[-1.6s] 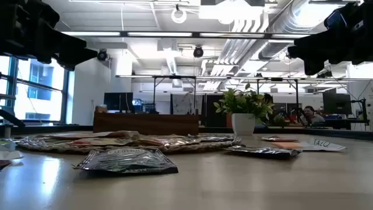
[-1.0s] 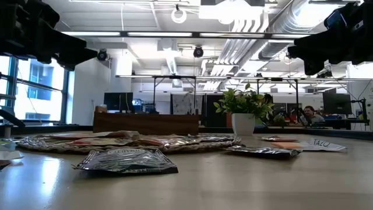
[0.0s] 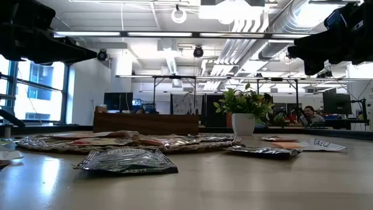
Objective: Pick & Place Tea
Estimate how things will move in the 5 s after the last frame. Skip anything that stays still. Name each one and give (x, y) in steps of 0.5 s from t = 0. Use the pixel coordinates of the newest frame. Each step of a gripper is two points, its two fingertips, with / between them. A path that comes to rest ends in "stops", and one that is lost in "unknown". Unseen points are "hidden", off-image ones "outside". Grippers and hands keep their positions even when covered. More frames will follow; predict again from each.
robot's left gripper: (96, 56)/(85, 55) (96, 55)/(85, 54) (96, 55)/(85, 54) (96, 55)/(85, 54) (96, 55)/(85, 54) (96, 54)/(85, 54) (96, 54)/(85, 54) (96, 54)/(85, 54) (96, 54)/(85, 54) (96, 54)/(85, 53) (92, 21)/(75, 9)
robot's right gripper: (293, 44)/(287, 50) (293, 44)/(287, 50) (293, 44)/(287, 50) (293, 44)/(287, 50) (293, 44)/(287, 50) (293, 44)/(287, 50) (293, 44)/(287, 50) (293, 44)/(287, 50) (293, 44)/(287, 50) (292, 45)/(287, 51) (293, 36)/(287, 43)

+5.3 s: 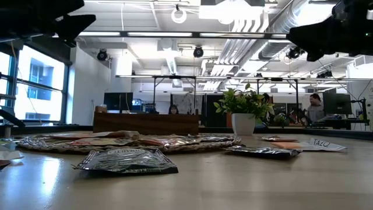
white and orange Tazo tea packet: (309, 145) (309, 145) (309, 145) (309, 145) (309, 145) (309, 145) (311, 146) (294, 136) (181, 81) (129, 101) (122, 113)
robot's left gripper: (96, 17)/(85, 4) (98, 23)/(90, 11) (91, 2)/outside outside outside outside outside outside outside stops
robot's right gripper: (287, 32)/(285, 37) (288, 16)/(285, 21) (257, 52)/(255, 58) (305, 87)/(306, 94) (307, 133)/(315, 138) (312, 140)/(320, 143) (317, 154)/(325, 157) (271, 125)/(271, 126) (165, 52)/(165, 52) (119, 88)/(119, 88) (118, 98)/(118, 97)

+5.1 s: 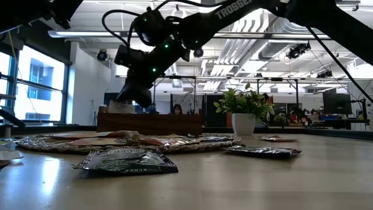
white and orange Tazo tea packet: (73, 136) (73, 136) (73, 136) (73, 136) (72, 136) (66, 136) (65, 136) (62, 136) (64, 132) (75, 112) (116, 93)
robot's left gripper: outside outside (102, 43)/(102, 31) (64, 101)/(72, 93) (55, 133)/(65, 128) (55, 124)/(61, 120) (55, 125)/(59, 125) (54, 138)/(57, 141) (53, 141)/(54, 142) (81, 95)/(81, 95) (120, 82)/(120, 82)
robot's right gripper: (118, 98)/(119, 96) (136, 80)/(136, 76) (190, 54)/(190, 53) (179, 80)/(179, 80) (166, 93)/(166, 93) (169, 97)/(169, 97) stops

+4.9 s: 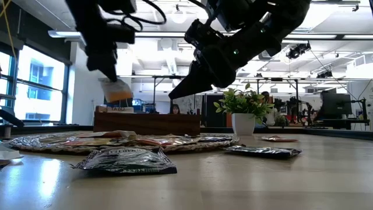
white and orange Tazo tea packet: (116, 90) (118, 104) (116, 114) stops
white and orange Tazo tea packet: (108, 135) (108, 135) (108, 135) (108, 135) (108, 135) (108, 135) (108, 135) (107, 128) (105, 117) (103, 106) (102, 98)
robot's left gripper: (117, 80)/(117, 80) (121, 93)/(121, 94) (122, 102)/(120, 107) (131, 83)/(130, 89) (117, 42)/(120, 41) (102, 67)/(105, 64) (106, 66)/(108, 63) (106, 66)/(109, 63) (106, 66)/(108, 63) (110, 64)/(111, 61) (124, 60)/(116, 46)
robot's right gripper: (168, 97)/(168, 97) (170, 99)/(170, 99) (170, 99)/(170, 99) (157, 75)/(157, 76) (155, 64)/(154, 66) (116, 109)/(117, 105) (122, 115)/(122, 112) (125, 137)/(124, 131) (128, 135)/(128, 134) (119, 83)/(119, 83) (113, 67)/(113, 67)

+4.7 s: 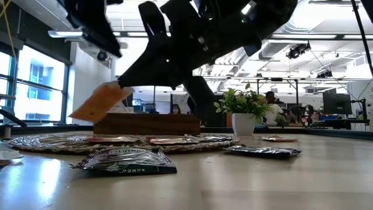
white and orange Tazo tea packet: (102, 101) (103, 96) (103, 91) (103, 84) (98, 72) (94, 60) (88, 61) (82, 65) (110, 78) (121, 78) (115, 93)
robot's left gripper: (123, 55)/(121, 47) (126, 61)/(117, 50) (117, 65)/(105, 51) (119, 64)/(102, 55) (113, 61)/(92, 48) (113, 55)/(90, 39) (103, 54)/(90, 45) (96, 56)/(95, 55) (130, 67)/(130, 67) (128, 69)/(128, 69) (121, 85)/(121, 85)
robot's right gripper: (118, 82)/(118, 82) (111, 63)/(111, 63) (109, 48)/(109, 48) (110, 61)/(110, 61) (96, 30)/(95, 29) (97, 24)/(97, 24) (100, 38)/(100, 38) (106, 52)/(104, 48) (146, 62)/(146, 57) (154, 57)/(154, 55) (144, 60)/(145, 58)

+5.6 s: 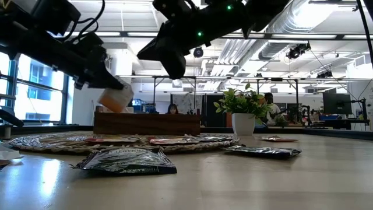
white and orange Tazo tea packet: (116, 95) (119, 105) (119, 114) stops
robot's left gripper: (123, 86)/(123, 86) (126, 93)/(128, 92) (126, 82)/(130, 81) (121, 63)/(122, 59) (101, 56)/(96, 47) (50, 91)/(39, 81) (64, 111)/(57, 105) (36, 107)/(24, 98) (39, 95)/(24, 82) (9, 115)/outside (2, 113)/outside

